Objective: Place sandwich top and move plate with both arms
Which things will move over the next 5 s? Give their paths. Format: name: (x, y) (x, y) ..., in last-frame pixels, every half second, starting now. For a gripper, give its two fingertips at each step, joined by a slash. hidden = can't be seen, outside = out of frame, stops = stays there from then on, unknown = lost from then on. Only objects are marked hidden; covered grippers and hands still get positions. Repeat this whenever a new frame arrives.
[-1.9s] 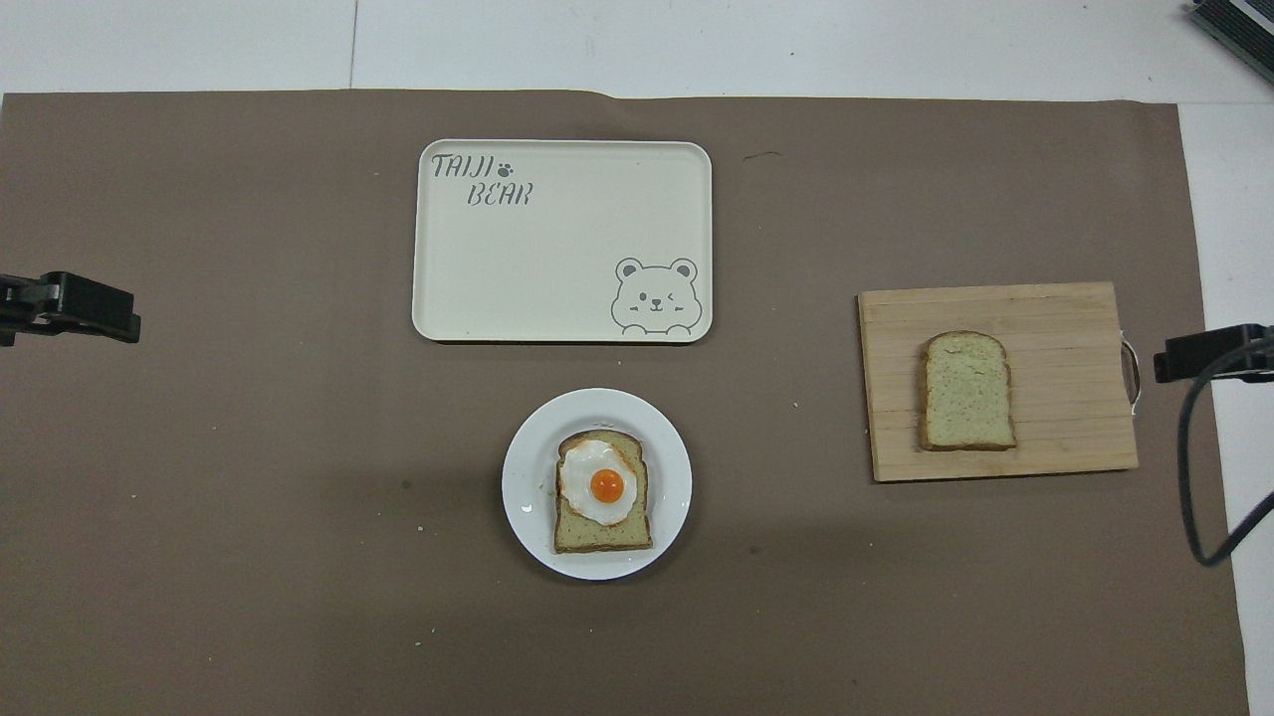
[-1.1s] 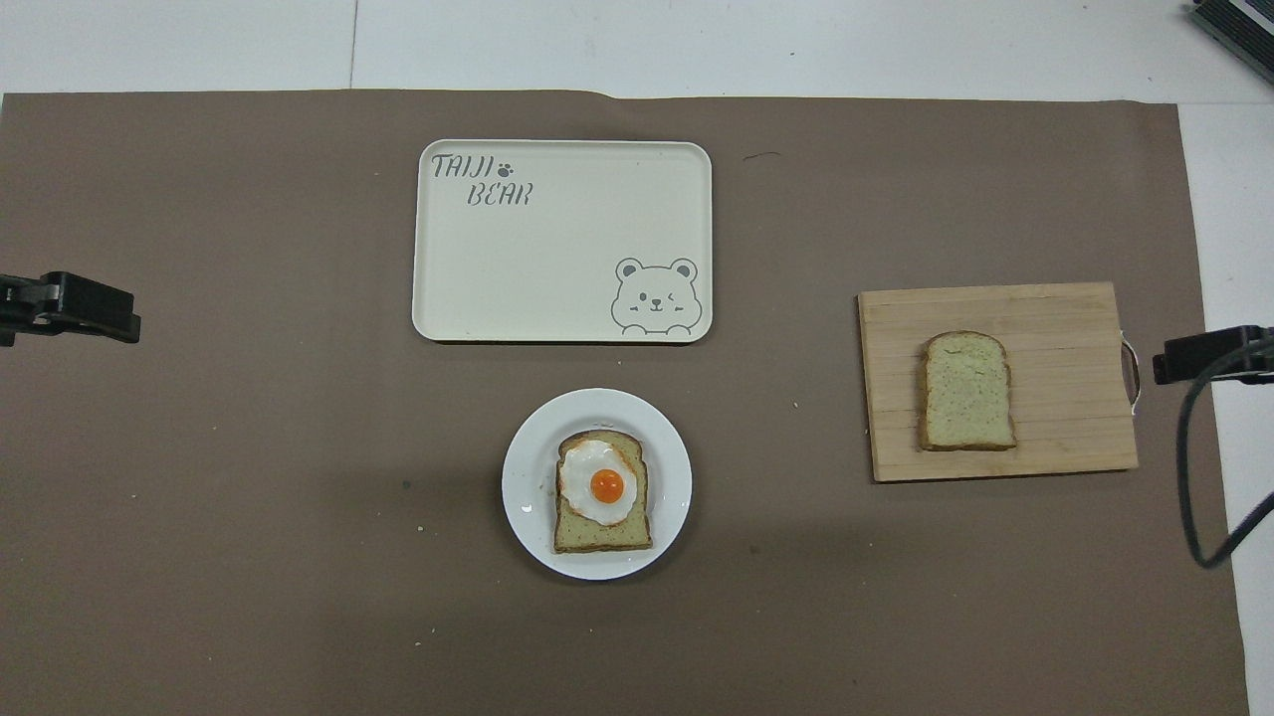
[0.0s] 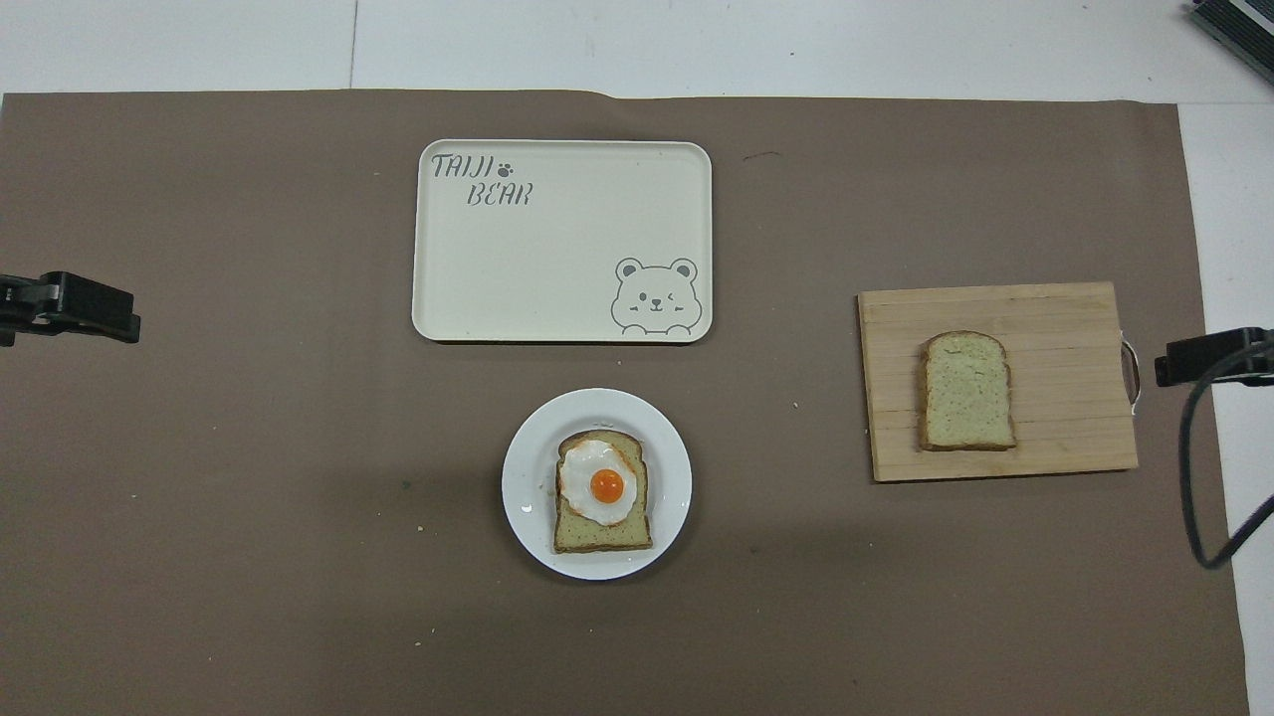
robot's right gripper: outside/(1160, 371) outside/(1158, 377) (1272, 379)/(1155, 380) (1272, 380)/(1155, 381) (1272, 382)/(1155, 383) (1272, 383)/(1155, 383) (1269, 384)/(1152, 385) (1181, 360)/(1083, 369) (1106, 344)/(1030, 349) (1041, 352)/(977, 359) (1025, 364)/(964, 371)

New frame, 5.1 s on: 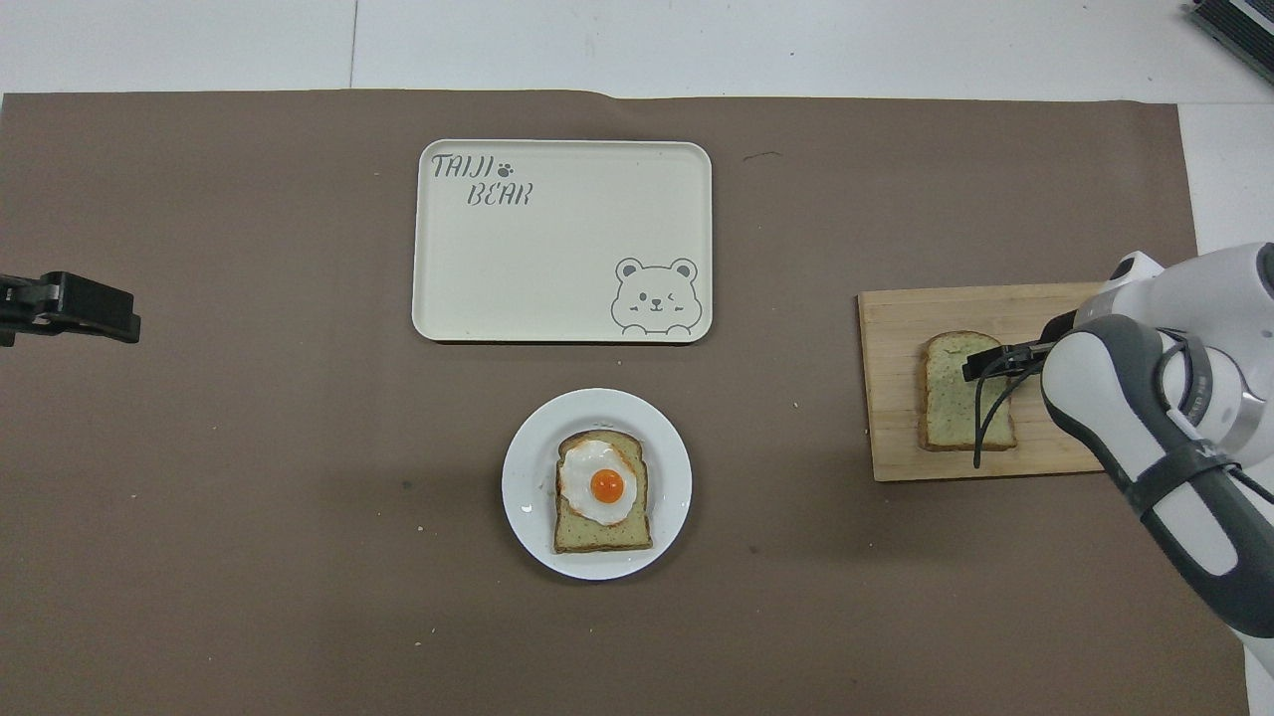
plain bread slice: (967, 392) (967, 392) (967, 392) (967, 390) (967, 390) (967, 387) (966, 382) (964, 391) (912, 411) (818, 422) (725, 430)
robot's right gripper: (1024, 365)/(963, 372) (1016, 368)/(961, 374) (993, 369)/(971, 371) (986, 369)/(978, 370) (986, 369)/(978, 370) (987, 363)/(978, 364) (991, 361)/(983, 361) (980, 369)/(971, 370) (923, 384)/(915, 386) (837, 395)/(829, 397) (728, 411)/(720, 411)

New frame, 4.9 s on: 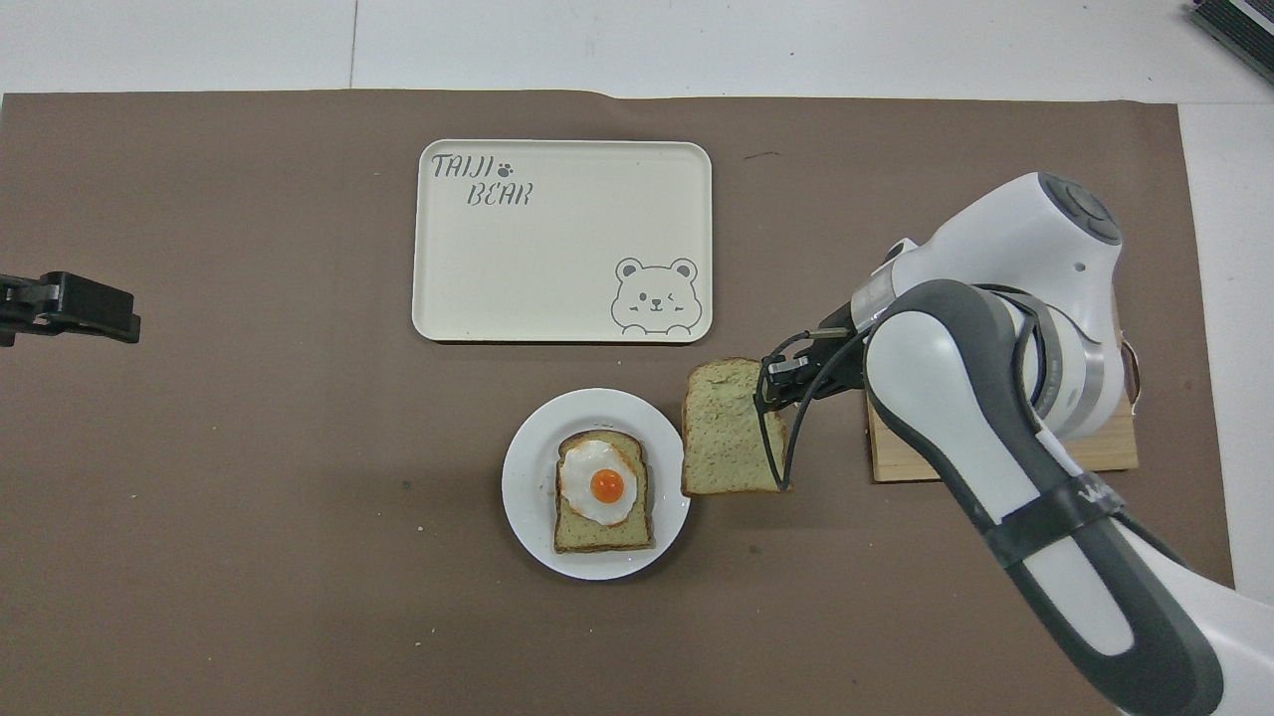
plain bread slice: (735, 428) (671, 444) (614, 475) (592, 483) stops
robot's left gripper: (125, 328)/(7, 333) (125, 328)/(7, 333) (125, 328)/(7, 333) (125, 328)/(7, 333) (125, 328)/(7, 333) (125, 328)/(7, 333) (122, 329)/(3, 333) (149, 339)/(37, 344) (214, 341)/(126, 346) (262, 349)/(192, 348) (334, 371)/(273, 366)
robot's right gripper: (739, 408)/(731, 408) (666, 431)/(656, 431) (631, 454)/(622, 455) (630, 457)/(621, 458) (628, 460)/(619, 461) (657, 443)/(606, 448) (731, 390)/(664, 409) (833, 339)/(760, 352) (918, 319)/(837, 330) (1017, 305)/(925, 310) (1072, 320)/(974, 322)

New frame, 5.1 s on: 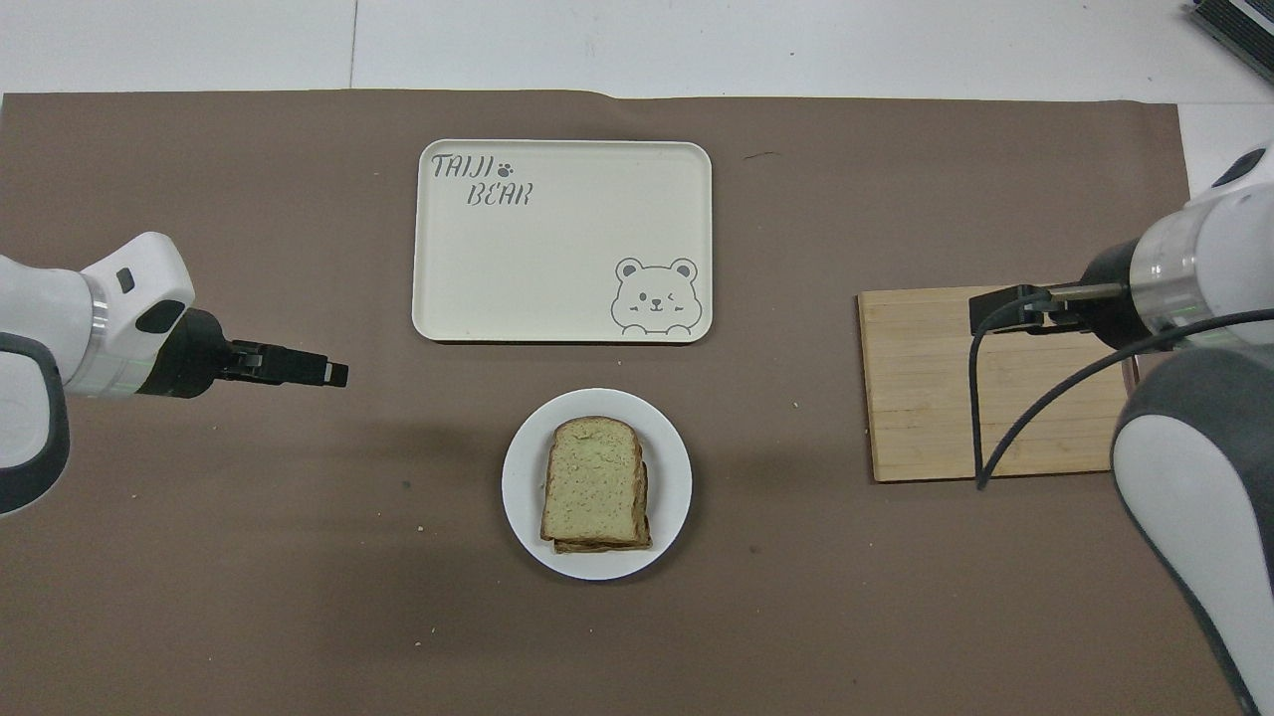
plain bread slice: (593, 481) (593, 481) (593, 481) (593, 481) (593, 481) (593, 481) (593, 481) (595, 481) (597, 481) (570, 460) (535, 392)
round white plate: (597, 483) (597, 483) (597, 483) (597, 483) (597, 483) (597, 483) (597, 483) (599, 483) (601, 485) (568, 464) (537, 397)
bread slice with fried egg: (601, 491) (601, 491) (601, 491) (601, 491) (601, 491) (601, 491) (601, 491) (603, 491) (605, 493) (576, 470) (545, 404)
robot's left gripper: (345, 374)/(285, 369) (431, 406)/(380, 405) (494, 419)/(444, 421) (505, 440)/(458, 443) (527, 463)/(488, 463) (520, 475)/(503, 475) (517, 482)/(506, 481) (523, 485)/(519, 485) (518, 486)/(515, 486) (487, 468)/(486, 468) (451, 404)/(449, 404)
robot's right gripper: (1078, 322)/(978, 323) (1192, 328)/(1083, 328) outside/(1180, 358) outside/(1176, 364) outside/(1163, 366) outside/(1161, 360) stops

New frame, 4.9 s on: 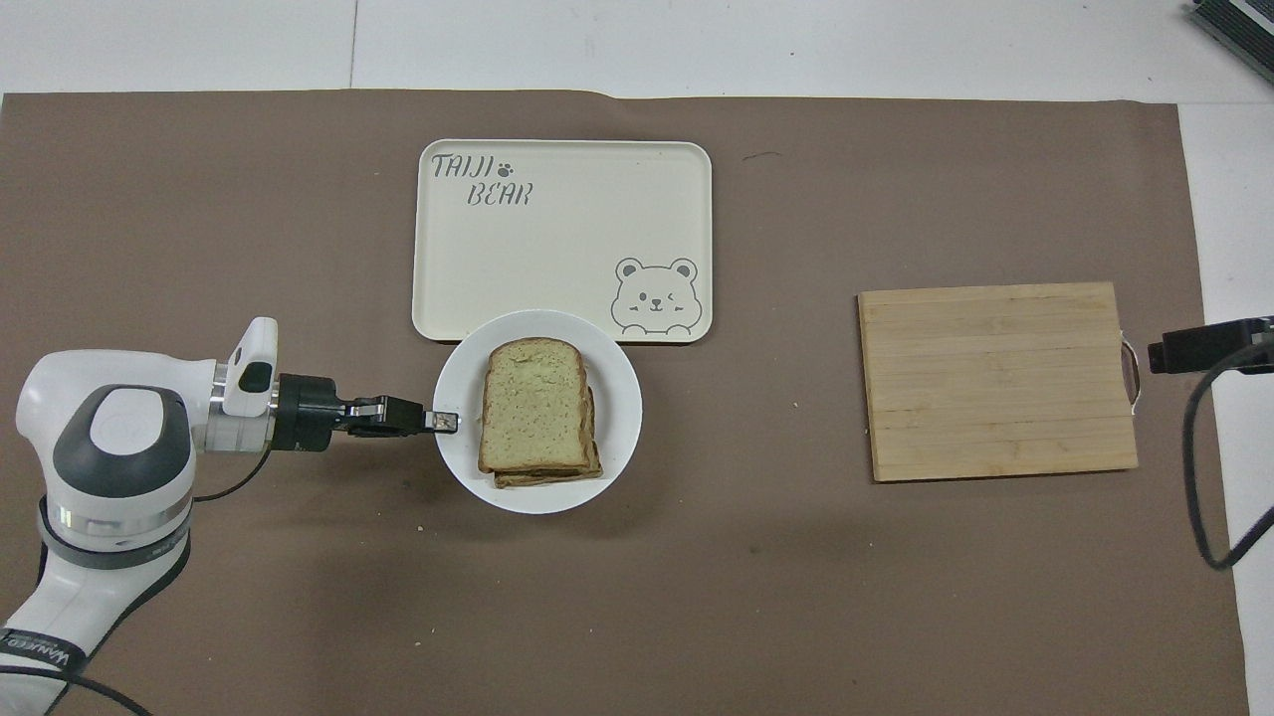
plain bread slice: (535, 406) (532, 321) (532, 291) (541, 236) (547, 240) (546, 248) stops
round white plate: (538, 412) (534, 323) (534, 295) (543, 242) (551, 246) stops
bread slice with fried egg: (545, 418) (541, 331) (542, 301) (551, 248) (557, 252) stops
robot's left gripper: (453, 417)/(451, 418) (450, 333)/(449, 333) (455, 274)/(454, 275) (468, 255)/(467, 256) (477, 268)/(475, 269) (476, 246)/(460, 266) (459, 222)/(434, 251) (413, 229)/(366, 253) (307, 237)/(235, 247) (228, 243)/(136, 260) (188, 255)/(89, 278)

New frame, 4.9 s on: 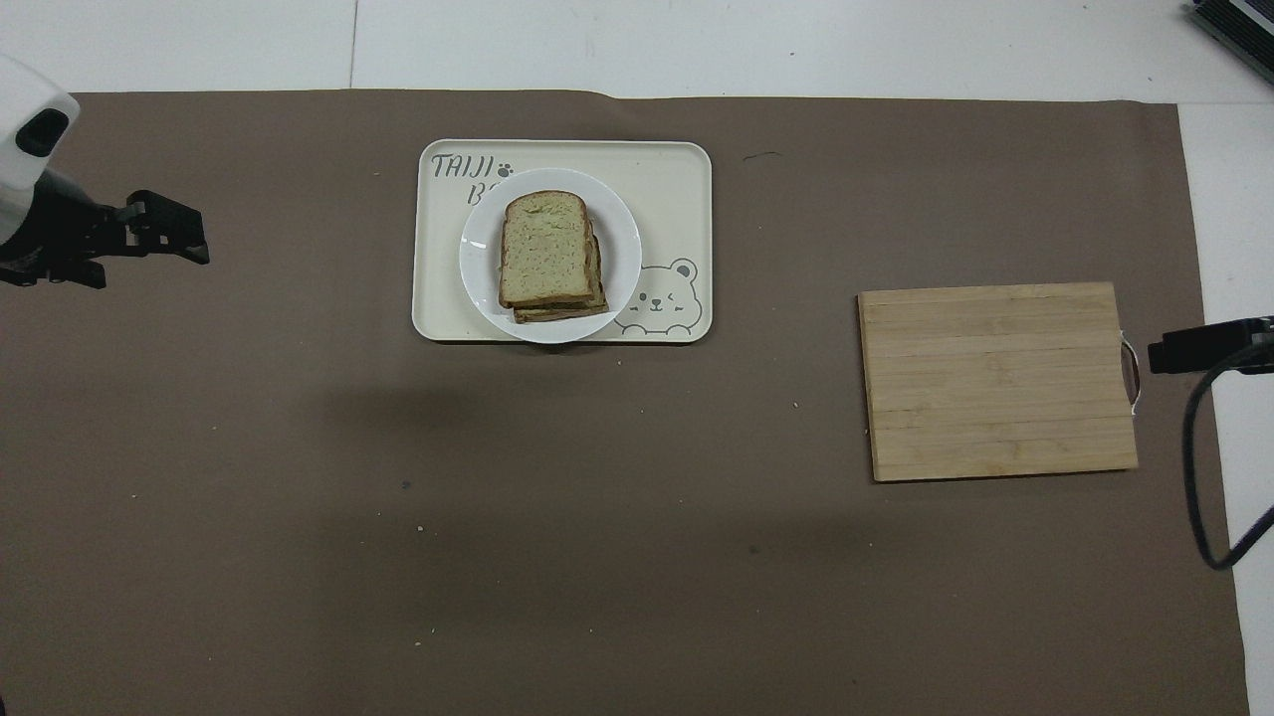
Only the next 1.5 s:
robot's left gripper: (198, 252)/(100, 275) (138, 311)/(22, 327) (132, 339)/(15, 348) (117, 353)/outside

